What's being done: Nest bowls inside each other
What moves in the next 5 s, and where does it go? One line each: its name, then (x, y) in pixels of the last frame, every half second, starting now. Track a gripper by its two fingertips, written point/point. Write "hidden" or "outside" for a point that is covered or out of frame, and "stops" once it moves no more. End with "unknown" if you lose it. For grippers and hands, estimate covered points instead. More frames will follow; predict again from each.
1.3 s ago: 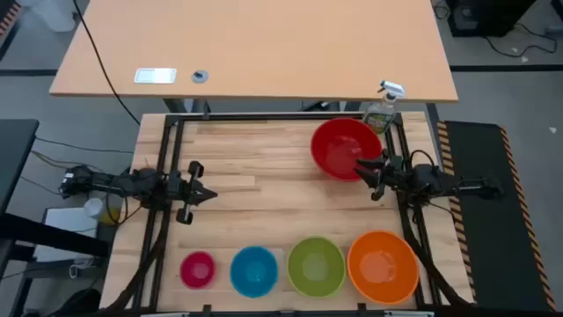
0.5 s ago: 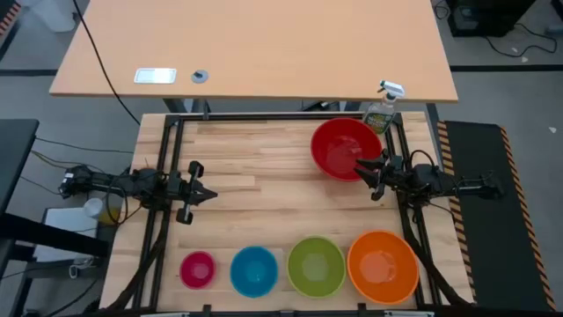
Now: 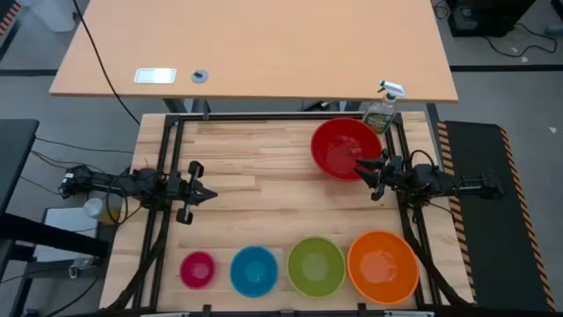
orange bowl: (383, 267) (383, 267) (383, 267) (383, 267) (383, 267) (383, 267) (383, 267) (383, 267) (370, 237) (357, 206) (345, 176)
robot's left gripper: (217, 195)/(217, 196) (217, 195)/(217, 196) (214, 192)/(214, 193) (205, 186)/(204, 186) (206, 175)/(206, 176) (204, 150)/(207, 159) (204, 148)/(208, 159) (200, 146)/(204, 157) (200, 146)/(204, 157) (200, 146)/(205, 157) (205, 147)/(209, 158)
robot's right gripper: (354, 167)/(356, 160) (354, 167)/(356, 160) (354, 167)/(356, 160) (370, 154)/(370, 147) (349, 170)/(350, 163) (357, 204)/(359, 196) (371, 236)/(371, 222) (379, 236)/(378, 227) (385, 233)/(385, 232) (379, 200)/(379, 200) (365, 161)/(365, 161)

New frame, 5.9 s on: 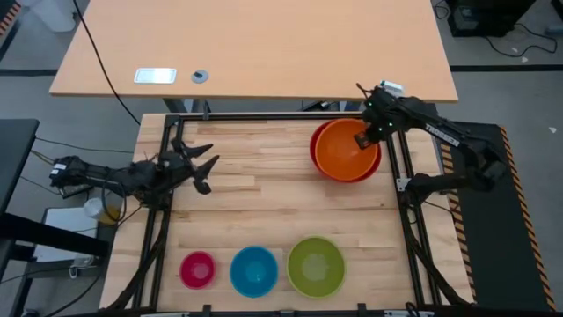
green bowl: (316, 267) (316, 267) (316, 267) (316, 267) (316, 267) (321, 265) (333, 243) (345, 175) (351, 145) (349, 149) (349, 151)
robot's left gripper: (213, 145)/(220, 155) (220, 148)/(226, 158) (220, 148)/(226, 158) (220, 148)/(226, 158) (220, 148)/(226, 158) (220, 148)/(226, 158) (220, 148)/(226, 158) (220, 148)/(226, 158) (220, 148)/(226, 158) (230, 157)/(235, 168) (246, 172)/(248, 184)
robot's right gripper: (369, 140)/(370, 140) (373, 139)/(378, 136) (347, 156)/(350, 150) (324, 214)/(324, 203) (319, 244)/(318, 228) (321, 237)/(321, 230) (330, 220)/(330, 219) (361, 143)/(362, 142) (371, 126)/(371, 126) (361, 136)/(363, 134) (372, 144)/(379, 136)

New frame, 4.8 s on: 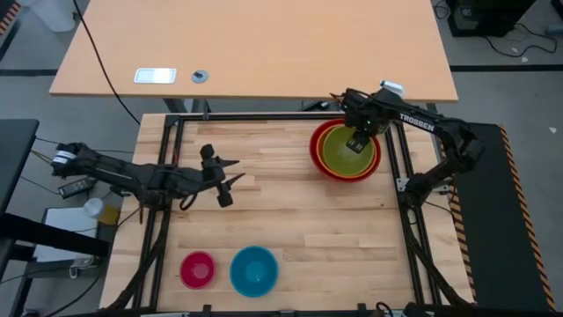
blue bowl: (253, 271) (253, 271) (253, 271) (253, 271) (253, 271) (253, 271) (254, 272) (260, 273) (281, 240) (307, 198) (332, 156)
robot's left gripper: (240, 161)/(244, 173) (247, 175)/(249, 187) (247, 175)/(249, 187) (245, 211)/(242, 223) (231, 232)/(227, 244) (229, 232)/(226, 244) (229, 232)/(226, 244) (228, 231)/(225, 243) (230, 227)/(227, 240) stops
robot's right gripper: (363, 141)/(368, 135) (374, 134)/(381, 126) (334, 153)/(338, 144) (288, 205)/(288, 194) (275, 235)/(276, 224) (266, 249)/(268, 238) (267, 256)/(269, 245) (268, 253)/(268, 250) (273, 234)/(274, 234) (298, 185)/(298, 184) (343, 140)/(344, 140)

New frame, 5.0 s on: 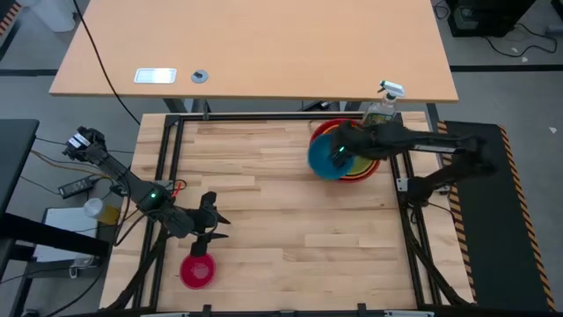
blue bowl: (332, 156) (340, 154) (347, 152) stops
small pink bowl: (197, 269) (197, 269) (197, 269) (197, 269) (197, 269) (197, 269) (202, 264) (229, 237) (256, 211) (279, 183) (303, 158)
robot's left gripper: (231, 224)/(229, 236) (231, 224)/(229, 236) (231, 222)/(230, 234) (231, 223)/(229, 235) (224, 234)/(221, 246) (209, 246)/(206, 257) (206, 253)/(204, 262) (217, 249)/(217, 250) (263, 202)/(263, 203) (277, 159)/(278, 160) (302, 146)/(302, 147)
robot's right gripper: (343, 140)/(344, 140) (360, 137)/(360, 136) (358, 145)/(363, 142) (366, 137)/(375, 132) (356, 149)/(365, 143) (340, 154)/(348, 147) (337, 157)/(344, 149) (332, 165)/(339, 157) (330, 181)/(335, 172) (329, 185)/(333, 175) (339, 194)/(341, 183)

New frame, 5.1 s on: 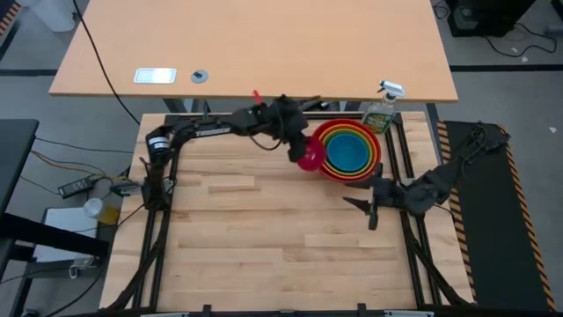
small pink bowl: (310, 153) (330, 147) (343, 151) stops
robot's left gripper: (309, 140)/(309, 141) (331, 128)/(332, 129) (342, 139)/(342, 139) (342, 141)/(342, 143) (342, 137)/(343, 146) (344, 132)/(345, 141) (342, 127)/(343, 136) (347, 126)/(348, 133) (317, 141)/(317, 142) (280, 166)/(280, 166) (247, 170)/(247, 171)
robot's right gripper: (343, 197)/(345, 185) (349, 198)/(351, 185) (350, 192)/(353, 179) (350, 192)/(353, 179) (350, 191)/(353, 179) (350, 189)/(353, 177) (349, 189)/(353, 178) (355, 180)/(359, 169) (367, 168)/(369, 160) (366, 165)/(368, 158) (361, 167)/(363, 160)

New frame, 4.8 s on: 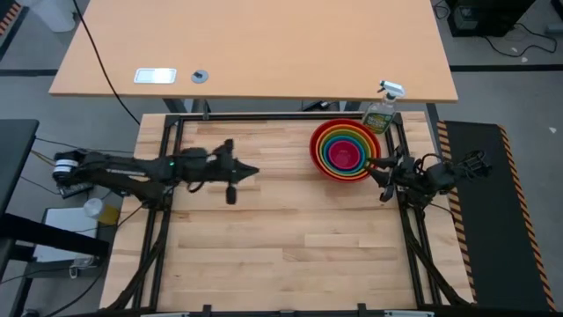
robot's left gripper: (260, 169)/(260, 170) (237, 173)/(237, 174) (228, 176)/(228, 176) (219, 178)/(219, 178) (219, 191)/(219, 191) stops
robot's right gripper: (364, 166)/(366, 159) (356, 169)/(359, 163) (356, 166)/(358, 160) (360, 159)/(362, 153) (355, 162)/(357, 156) (363, 144)/(368, 141) stops

